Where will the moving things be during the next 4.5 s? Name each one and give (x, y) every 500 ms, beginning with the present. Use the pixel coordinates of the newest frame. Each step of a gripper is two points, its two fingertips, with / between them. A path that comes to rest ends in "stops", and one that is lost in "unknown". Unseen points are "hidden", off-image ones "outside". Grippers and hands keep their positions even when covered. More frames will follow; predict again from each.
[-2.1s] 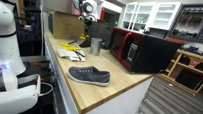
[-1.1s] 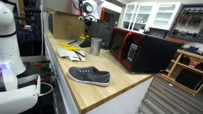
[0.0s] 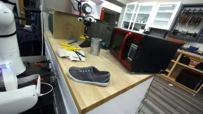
gripper: (85, 36)/(85, 36) (85, 37)/(85, 36) (84, 38)/(85, 36) (85, 37)/(86, 34) (84, 36)/(84, 33) (82, 33)/(79, 30) (81, 28)/(75, 26) (80, 22)/(73, 20) (78, 17)/(71, 15) (77, 17)/(70, 15)

